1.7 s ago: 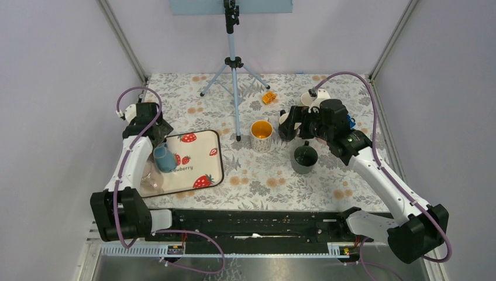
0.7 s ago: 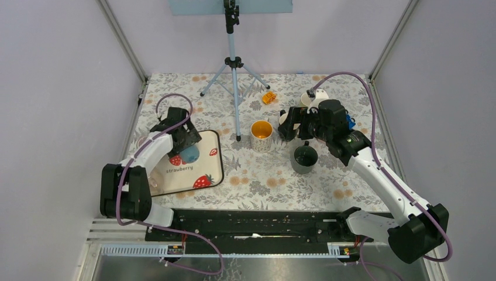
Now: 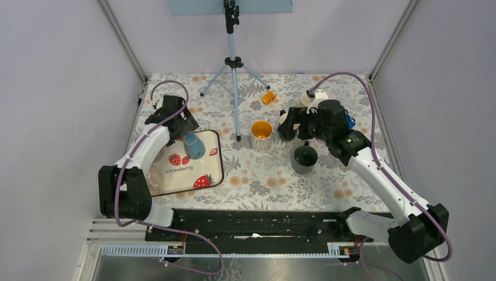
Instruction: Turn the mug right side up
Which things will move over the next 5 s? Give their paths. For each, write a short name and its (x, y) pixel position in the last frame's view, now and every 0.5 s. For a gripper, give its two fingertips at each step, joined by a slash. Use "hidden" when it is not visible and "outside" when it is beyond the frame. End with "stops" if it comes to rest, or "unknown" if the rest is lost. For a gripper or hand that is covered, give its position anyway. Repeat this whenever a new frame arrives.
blue mug with yellow flower: (194, 146) (195, 147) (201, 152) (205, 156) (205, 158) (205, 160) (206, 162) (207, 163) (207, 163) (212, 152) (230, 145)
left gripper: (198, 127)/(181, 140) (205, 127)/(186, 139) (213, 136)/(196, 141) (219, 144)/(205, 144) (218, 147)/(206, 146) (216, 149)/(207, 149) (214, 150)/(205, 149) (212, 151)/(203, 151) (211, 152)/(202, 151) (215, 141)/(209, 142) (234, 131)/(231, 134)
right gripper: (277, 129)/(283, 140) (277, 130)/(283, 140) (277, 130)/(283, 140) (277, 130)/(283, 140) (277, 130)/(283, 140) (277, 130)/(283, 140) (277, 130)/(283, 140) (277, 130)/(283, 140) (277, 130)/(283, 140) (273, 132)/(281, 142) (263, 133)/(275, 141)

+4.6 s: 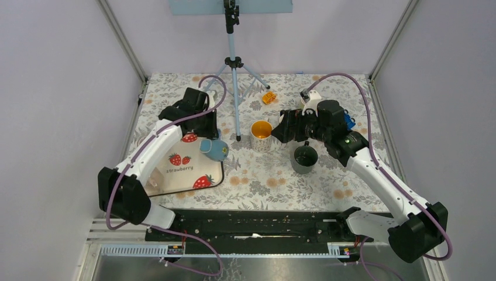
blue mug with yellow flower: (214, 149) (235, 144) (244, 147) (247, 148) (248, 149) (250, 151) (251, 154) (254, 156) (262, 159) (274, 164) (295, 177)
left gripper: (216, 138)/(211, 139) (241, 129)/(238, 132) (251, 131)/(248, 134) (254, 132)/(252, 136) (255, 133)/(253, 136) (257, 135)/(254, 138) (258, 137)/(255, 140) (259, 139)/(257, 142) (259, 135)/(257, 138) (257, 132)/(254, 135) (255, 131)/(252, 134)
right gripper: (271, 132)/(280, 142) (260, 133)/(273, 141) (258, 134)/(265, 139) (257, 133)/(261, 137) (257, 133)/(260, 137) (257, 135)/(259, 139) (258, 138)/(260, 141) (261, 142)/(263, 145) (267, 143)/(270, 147) (277, 148)/(280, 151) (296, 159)/(301, 162)

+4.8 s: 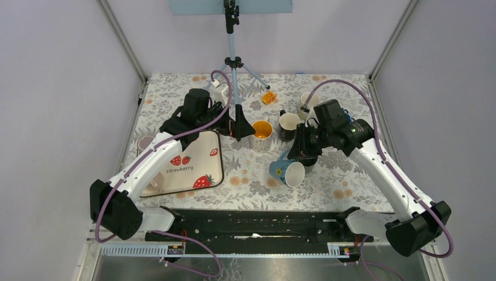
blue mug with yellow flower: (287, 172) (312, 185) (322, 175) (332, 165) (342, 154) (345, 153) stops
left gripper: (255, 130)/(253, 134) (254, 133)/(252, 136) (256, 137)/(254, 140) (259, 142)/(256, 145) (261, 147)/(258, 150) stops
right gripper: (288, 155)/(291, 158) (314, 168)/(319, 171) (327, 159)/(331, 162) (339, 150)/(343, 154) (351, 141)/(355, 145) (353, 140)/(358, 145) (355, 139)/(359, 145) (356, 137)/(361, 144) (355, 132)/(365, 143) (355, 127)/(368, 141) (355, 122)/(371, 140)

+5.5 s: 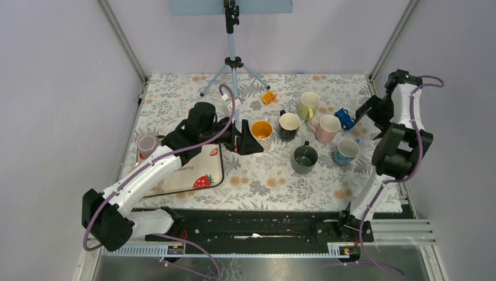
iridescent pale pink mug: (153, 176) (153, 176) (153, 176) (153, 176) (153, 176) (153, 175) (163, 171) (177, 166) (185, 164) (188, 165) (190, 165)
left gripper: (263, 149)/(260, 151) (257, 142)/(253, 145) (222, 140)/(212, 147) (192, 142)/(180, 153) (166, 146)/(155, 160) (156, 147)/(145, 163) (168, 147)/(154, 163) (186, 146)/(168, 163) (196, 148)/(176, 164) (201, 152)/(179, 164) (202, 158)/(183, 170)
right gripper: (354, 117)/(374, 139) (352, 112)/(370, 134) (329, 116)/(348, 130) (313, 119)/(332, 130) (301, 123)/(320, 133) (295, 125)/(315, 133) stops

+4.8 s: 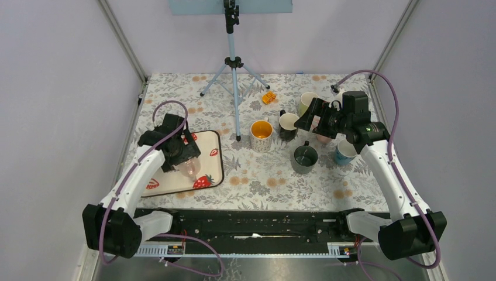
iridescent pale pink mug: (188, 165) (190, 165) (190, 165) (190, 164) (194, 161) (198, 160) (202, 156) (209, 135) (216, 117) (223, 110) (228, 106)
left gripper: (200, 154)/(178, 167) (203, 163)/(186, 173) (200, 168)/(189, 175) (199, 167)/(192, 172) (201, 163)/(195, 168) (202, 161)/(197, 166) (205, 158)/(200, 163) (210, 141)/(205, 145) (218, 124)/(214, 127) (224, 118)/(220, 121) (228, 115)/(225, 119)
right gripper: (294, 125)/(314, 133) (294, 125)/(314, 133) (294, 125)/(314, 133) (294, 125)/(314, 133) (292, 125)/(312, 133) (287, 125)/(306, 132) (267, 134)/(282, 141) (254, 133)/(269, 141) (245, 127)/(258, 138) (237, 126)/(241, 136) (232, 126)/(230, 135)

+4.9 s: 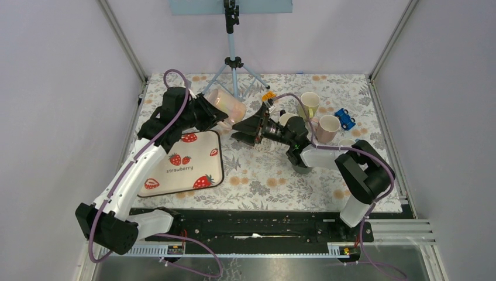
iridescent pale pink mug: (227, 106) (230, 103) (231, 102) (229, 101) (228, 102) (228, 101) (229, 99) (230, 100) (230, 103) (232, 105) (236, 111)
left gripper: (228, 116)/(224, 120) (231, 113)/(227, 117) (232, 113)/(228, 117) (230, 113)/(226, 116) (229, 114)/(226, 118) (229, 113)/(226, 117) (230, 112)/(227, 116) (235, 113)/(225, 126) (238, 114)/(227, 130) (235, 114)/(220, 128) (229, 106)/(215, 120)
right gripper: (233, 127)/(232, 136) (229, 122)/(225, 130) (227, 119)/(224, 128) (223, 119)/(222, 125) (222, 120)/(221, 126) (222, 120)/(221, 125) (222, 119)/(222, 124) (223, 121)/(222, 125) (224, 124)/(224, 127) (225, 126)/(226, 129) (228, 131)/(229, 134)

